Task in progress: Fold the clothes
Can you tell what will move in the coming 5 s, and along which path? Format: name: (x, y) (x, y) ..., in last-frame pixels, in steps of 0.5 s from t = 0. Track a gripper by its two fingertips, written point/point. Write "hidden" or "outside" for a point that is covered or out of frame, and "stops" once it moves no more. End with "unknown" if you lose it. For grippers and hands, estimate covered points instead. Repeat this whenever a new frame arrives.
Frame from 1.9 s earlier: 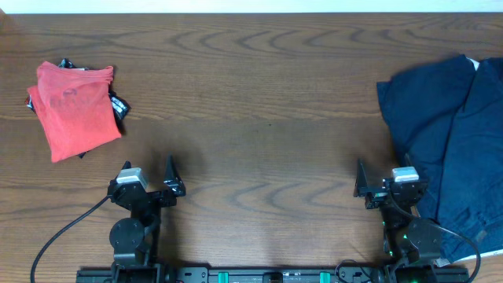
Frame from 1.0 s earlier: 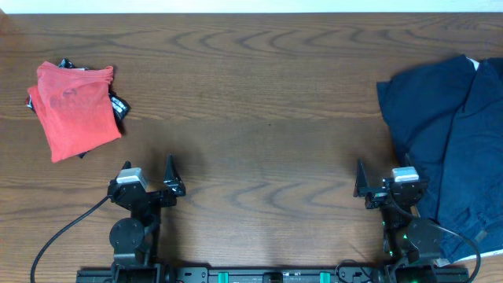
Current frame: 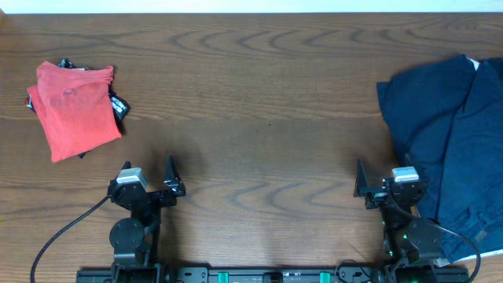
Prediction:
navy blue shorts: (455, 148) (455, 148) (455, 148) (455, 148) (455, 148) (455, 148) (455, 148) (455, 146) (442, 132) (400, 125) (344, 128)
robot's left gripper: (131, 162)/(171, 157) (131, 162)/(171, 157) (131, 164)/(171, 157) (127, 155)/(168, 147) stops
robot's right gripper: (360, 160)/(404, 155) (358, 160)/(401, 156) (371, 161)/(414, 163) (378, 146)/(422, 151) (430, 135)/(468, 157) (484, 156)/outside (482, 159)/(493, 174) (482, 145)/(482, 145) (427, 78)/(427, 78) (314, 111)/(314, 111) (251, 117)/(273, 107)

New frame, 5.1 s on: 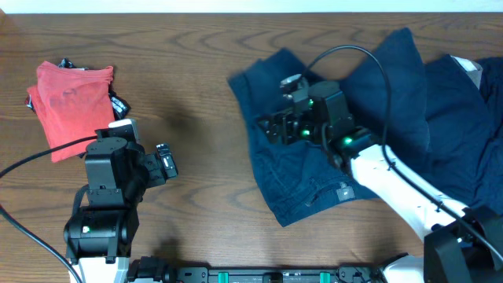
navy blue shorts: (333, 129) (329, 130) (329, 130) (329, 130) (324, 132) (307, 129) (272, 118) (238, 107) (224, 103) stops
robot's left gripper: (125, 153)/(167, 145) (155, 150)/(189, 137) (211, 179)/(240, 162) (263, 192)/(293, 178) (285, 199)/(286, 199) (204, 153)/(205, 152) (131, 80)/(152, 62) (163, 152)/(193, 128) (205, 198)/(232, 172) (215, 210)/(231, 177) (216, 188)/(216, 187)
robot's right gripper: (262, 120)/(288, 111) (367, 118)/(401, 131) (401, 133)/(433, 155) (401, 133)/(433, 155) (400, 134)/(433, 156) (398, 135)/(429, 156) (390, 133)/(420, 153) (376, 129)/(407, 144) (372, 128)/(404, 142) stops

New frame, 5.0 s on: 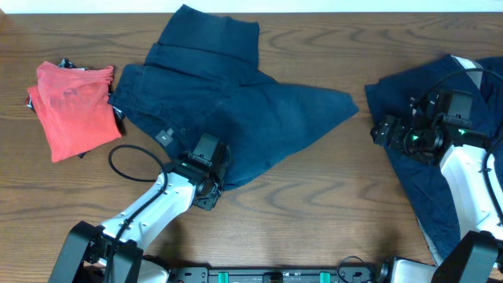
navy blue shorts: (224, 105) (231, 133) (228, 128) (227, 130) (230, 129) (244, 126) (271, 132) (277, 123) (256, 127) (246, 127) (239, 127)
robot's left gripper: (216, 188)/(216, 187) (202, 223)/(203, 222) (198, 216)/(199, 215) (196, 221)/(196, 221) (196, 217)/(197, 216) (200, 200)/(201, 200) (201, 192)/(201, 192) (192, 159)/(193, 159) (175, 155)/(175, 154) (167, 154)/(167, 153) (136, 152)/(141, 130)
robot's right gripper: (373, 131)/(403, 144) (339, 154)/(368, 164) (330, 170)/(358, 186) (335, 171)/(342, 178) (346, 166)/(346, 166) (384, 132)/(384, 132) (400, 104)/(400, 104) (365, 65)/(365, 65) (328, 65)/(328, 65) (304, 61)/(304, 61) (296, 75)/(308, 73)

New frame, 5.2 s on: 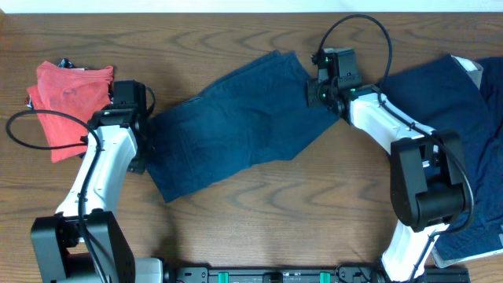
navy blue shorts: (238, 127) (238, 127) (249, 127) (255, 127) (254, 136) (248, 144) (234, 152) (226, 159) (230, 159) (237, 159) (247, 160)
robot's left gripper: (133, 165)/(142, 138) (140, 177)/(158, 146) (146, 170)/(169, 142) (168, 150)/(181, 139) (180, 165)/(180, 164) (168, 143)/(169, 142) (168, 129)/(169, 129) (172, 122)/(173, 121) (173, 122)/(173, 121) (200, 119)/(200, 119) (244, 122)/(245, 122)
robot's right gripper: (308, 89)/(317, 88) (312, 114)/(324, 112) (323, 122)/(336, 121) (326, 124)/(343, 124) (327, 104)/(327, 104) (274, 134)/(274, 134) (213, 179)/(213, 179) (213, 174)/(216, 170) (286, 143)/(287, 142) (286, 148)/(287, 148) (285, 148)/(285, 148)

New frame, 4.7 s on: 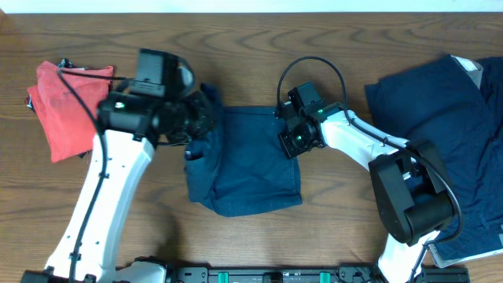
navy blue shorts: (243, 158) (249, 161) (256, 157) (257, 156) (260, 165) (278, 160) (288, 156) (288, 156) (266, 144) (230, 125) (174, 111)
robot's left gripper: (217, 119)/(218, 118) (256, 124)/(261, 122) (214, 89)/(233, 82) (213, 104)/(231, 98) (203, 147)/(222, 142) (213, 172)/(232, 166) (219, 136)/(251, 127) (238, 140)/(268, 134) (266, 147)/(274, 147) (229, 135)/(230, 135) (100, 70)/(101, 70)
robot's right gripper: (285, 148)/(285, 148) (285, 149)/(286, 148) (324, 108)/(328, 108) (282, 150)/(285, 149) (283, 185)/(287, 184) (308, 140)/(317, 139) (305, 141)/(319, 138) (305, 141)/(319, 138) (306, 142)/(321, 139) (317, 125)/(338, 122) (331, 118)/(355, 115)

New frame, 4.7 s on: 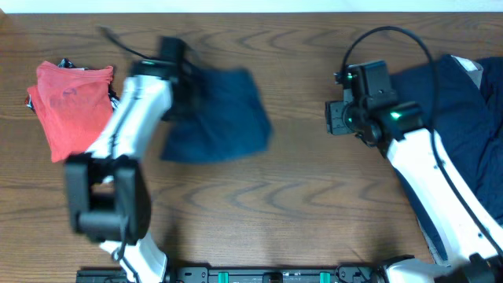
navy blue shorts: (215, 117) (146, 108) (77, 98) (71, 104) stops
robot's left gripper: (180, 104)/(181, 104) (65, 74)/(67, 73) (18, 99)/(49, 77) (24, 103)/(56, 75) (133, 79)/(168, 67) (176, 147)/(214, 146) (171, 157)/(211, 157) (159, 163)/(202, 167) (154, 169)/(197, 173) stops
robot's right gripper: (329, 114)/(352, 111) (331, 119)/(355, 116) (332, 121)/(355, 118) (330, 121)/(357, 118) (314, 115)/(348, 113) (358, 133)/(397, 140) (368, 143)/(407, 153) (378, 158)/(421, 164) (373, 181)/(416, 188) (367, 191)/(409, 194) (358, 179)/(401, 171)

